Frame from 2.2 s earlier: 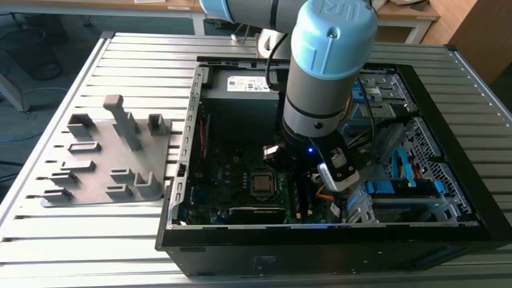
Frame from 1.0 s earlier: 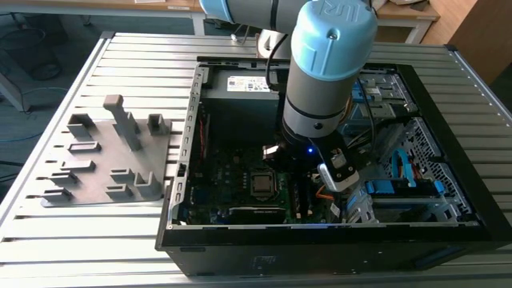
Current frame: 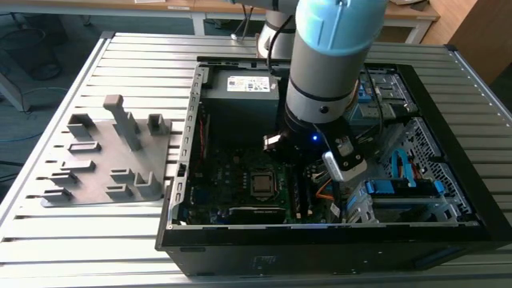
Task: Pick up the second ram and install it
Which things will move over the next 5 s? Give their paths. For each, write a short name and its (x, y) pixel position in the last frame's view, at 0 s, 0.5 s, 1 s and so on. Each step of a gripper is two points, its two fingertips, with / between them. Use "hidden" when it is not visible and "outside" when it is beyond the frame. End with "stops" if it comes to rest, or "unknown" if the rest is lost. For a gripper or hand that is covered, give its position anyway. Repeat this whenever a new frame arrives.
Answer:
gripper: (300, 171)/(294, 171) (302, 166)/(296, 166) (300, 163)/(300, 163) (300, 163)/(300, 163) (300, 163)/(300, 163) (300, 163)/(300, 163) (298, 156)/(298, 156) (296, 149)/(296, 149) (294, 148)/(294, 148) (294, 150)/(293, 150) (293, 153)/(293, 153)

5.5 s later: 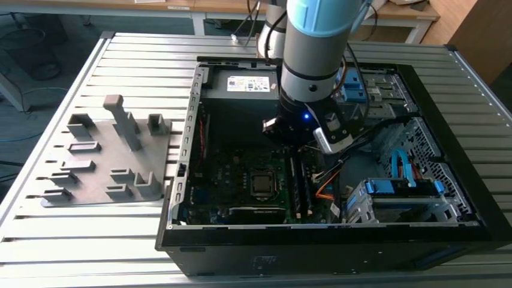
gripper: (292, 155)/(292, 155) (292, 156)/(292, 156) (293, 151)/(293, 151) (294, 157)/(294, 157) (295, 165)/(295, 165) (297, 174)/(296, 174) (297, 181)/(297, 181) (297, 181)/(297, 181) stops

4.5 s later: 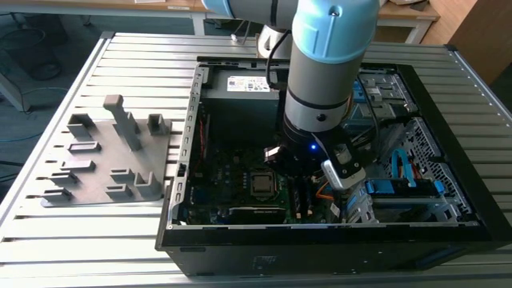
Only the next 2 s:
gripper: (297, 185)/(297, 185) (296, 185)/(296, 185) (297, 184)/(297, 184) (298, 180)/(298, 180) (298, 173)/(298, 173)

